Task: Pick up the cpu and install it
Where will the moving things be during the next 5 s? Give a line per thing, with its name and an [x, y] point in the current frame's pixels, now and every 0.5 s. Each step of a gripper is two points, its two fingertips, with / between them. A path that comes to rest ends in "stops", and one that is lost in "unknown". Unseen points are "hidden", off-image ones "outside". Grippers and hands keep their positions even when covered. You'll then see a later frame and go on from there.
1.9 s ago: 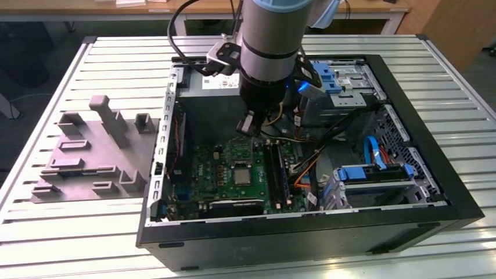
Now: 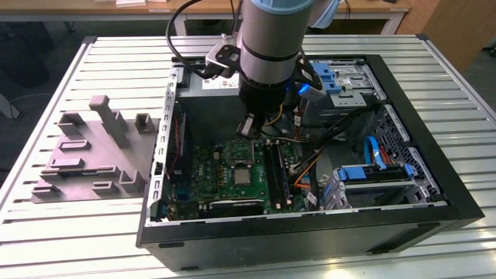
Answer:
metal CPU socket load plate: [240, 150] [240, 151] [240, 152] [240, 153] [240, 154] [240, 159] [241, 163] [241, 167] [241, 171] [241, 173] [242, 176]
gripper: [256, 137]/[256, 138] [256, 140]/[255, 140] [256, 141]/[256, 142] [256, 142]/[256, 142] [256, 143]/[256, 143] [256, 145]/[256, 145] [256, 147]/[256, 147] [256, 149]/[256, 149] [256, 151]/[256, 152] [256, 154]/[256, 154] [253, 157]/[253, 158]

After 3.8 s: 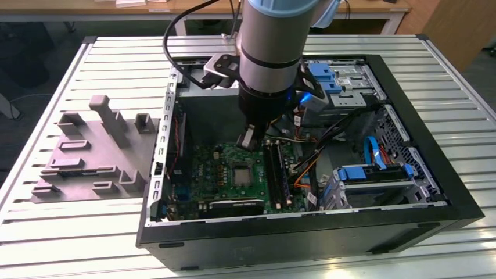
gripper: [256, 150]/[256, 151] [256, 153]/[256, 153] [254, 155]/[254, 156] [252, 159]/[252, 160] [250, 160]/[250, 160] [250, 160]/[250, 160] [250, 160]/[250, 160] [251, 158]/[251, 159] [254, 157]/[254, 158] [262, 155]/[262, 155] [265, 151]/[265, 151]

